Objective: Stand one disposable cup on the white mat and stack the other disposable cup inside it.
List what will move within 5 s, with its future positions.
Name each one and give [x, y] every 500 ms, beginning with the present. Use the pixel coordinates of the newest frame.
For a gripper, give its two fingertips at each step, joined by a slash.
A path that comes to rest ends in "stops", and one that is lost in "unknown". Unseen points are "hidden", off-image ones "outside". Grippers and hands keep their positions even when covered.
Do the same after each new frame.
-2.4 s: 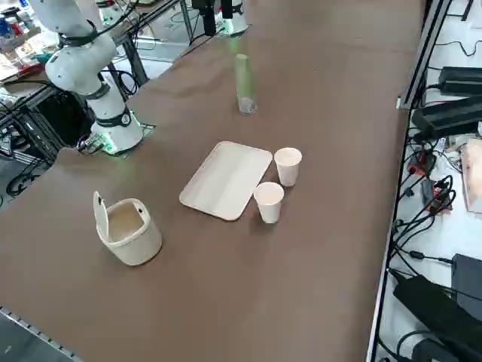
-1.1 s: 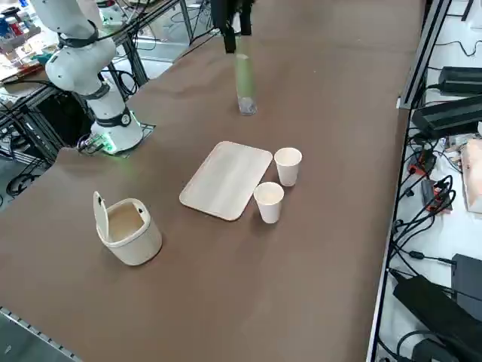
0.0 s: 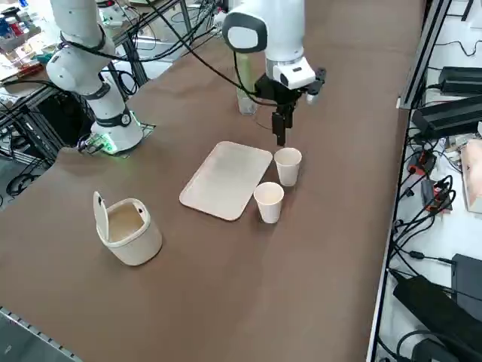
white paper cup: [288, 166] [287, 167] [287, 168] [285, 162] [282, 155] [261, 156] [240, 157] [229, 158] [229, 160] [231, 161] [235, 161]
gripper: [281, 146]/[289, 128] [287, 159]/[293, 144] [290, 164]/[295, 152] [293, 159]/[293, 158] [288, 144]/[288, 143] [258, 130]/[258, 130] [237, 140]/[237, 140] [234, 152]/[234, 151] [232, 154]/[235, 150] [229, 152]/[240, 136] [238, 135]/[251, 118]

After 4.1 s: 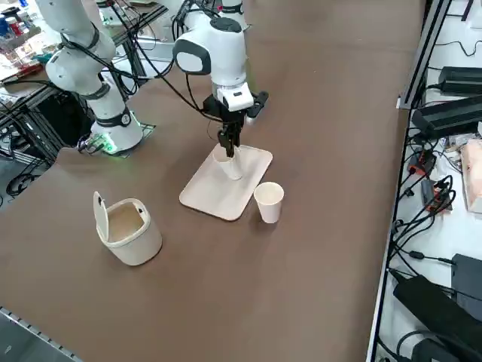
white paper cup: [269, 201] [269, 201] [269, 201] [269, 201] [269, 201] [270, 201] [271, 201] [262, 169] [251, 135] [242, 127] [237, 126]
gripper: [231, 155]/[236, 148] [231, 145]/[242, 128] [241, 141]/[254, 123] [258, 172]/[270, 155] [266, 190]/[276, 174] [266, 196]/[274, 182] [271, 190]/[272, 190] [273, 168]/[273, 168] [256, 113]/[256, 112] [248, 108]/[249, 108] [240, 116]/[240, 116]

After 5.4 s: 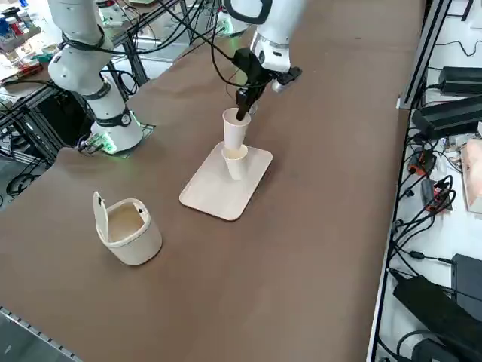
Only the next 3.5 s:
white paper cup: [236, 128] [236, 131] [237, 134] [237, 143] [236, 158] stops
gripper: [241, 118]/[241, 118] [243, 121]/[243, 120] [242, 124]/[242, 123] [240, 129]/[246, 125] [236, 126]/[252, 116] [223, 96]/[243, 83] [205, 62]/[225, 48] [202, 47]/[223, 30]

